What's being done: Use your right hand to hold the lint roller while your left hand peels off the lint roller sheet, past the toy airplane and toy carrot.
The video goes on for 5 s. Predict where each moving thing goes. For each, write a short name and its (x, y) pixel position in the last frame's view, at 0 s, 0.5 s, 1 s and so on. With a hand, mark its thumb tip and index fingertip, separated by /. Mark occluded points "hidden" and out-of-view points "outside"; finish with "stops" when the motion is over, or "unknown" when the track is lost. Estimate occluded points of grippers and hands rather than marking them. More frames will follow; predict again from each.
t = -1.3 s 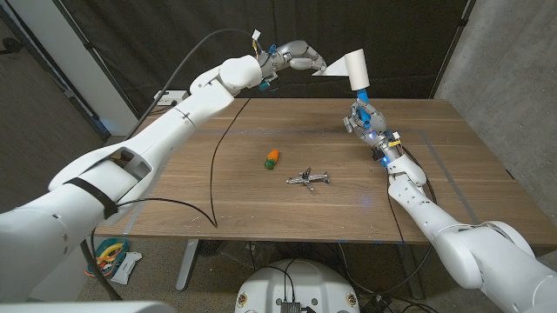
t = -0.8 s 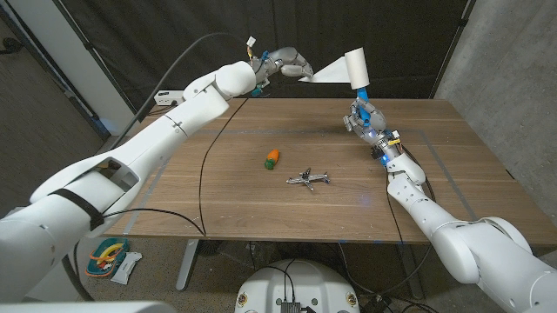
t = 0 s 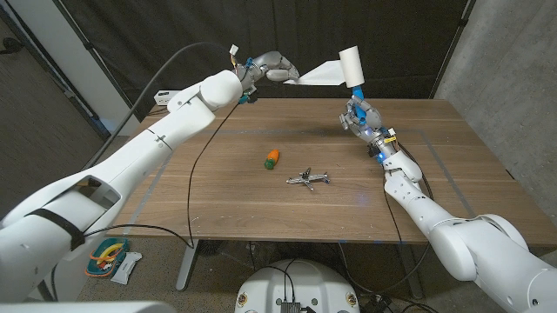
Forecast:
lint roller with blue handle: (355, 81) (352, 79) (350, 78) (347, 78) (344, 78) (341, 77) (337, 76) (334, 76) (332, 76) (331, 79) (330, 86)
white lint roller sheet: (320, 76) (315, 76) (311, 77) (306, 78) (300, 80) (293, 80) (285, 78) (277, 76) (248, 65) (231, 97) (235, 109)
left robot hand: (293, 76)/(298, 77) (285, 79)/(290, 80) (280, 81)/(285, 82) (272, 82)/(277, 83) (264, 83)/(268, 84) (255, 84)/(259, 84) (245, 80)/(247, 79) (235, 76)/(236, 73) (229, 66)/(230, 57) (234, 63)/(220, 39) (238, 68)/(221, 41)
right robot hand: (353, 98)/(349, 106) (350, 97)/(346, 104) (348, 96)/(344, 104) (345, 96)/(342, 104) (342, 96)/(339, 104) (340, 96)/(336, 103) (337, 95)/(334, 103) (334, 95)/(331, 103) (331, 95)/(328, 103) (329, 98)/(327, 106) (328, 103)/(327, 112)

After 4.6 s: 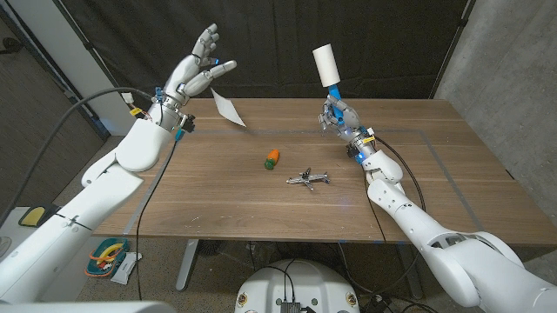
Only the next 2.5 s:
lint roller with blue handle: (331, 80) (330, 87) (330, 94) (343, 93) (357, 93) (365, 92)
white lint roller sheet: (227, 110) (237, 109) (247, 108) stops
left robot hand: (235, 63)/(218, 36) (238, 70)/(221, 43) (242, 76)/(225, 50) (243, 79)/(228, 58) (243, 83)/(231, 66) (244, 85)/(232, 71)
right robot hand: (329, 98)/(326, 106) (328, 105)/(327, 113) (327, 111)/(328, 120) (345, 112)/(339, 117) (362, 113)/(350, 115) (372, 114)/(356, 113)

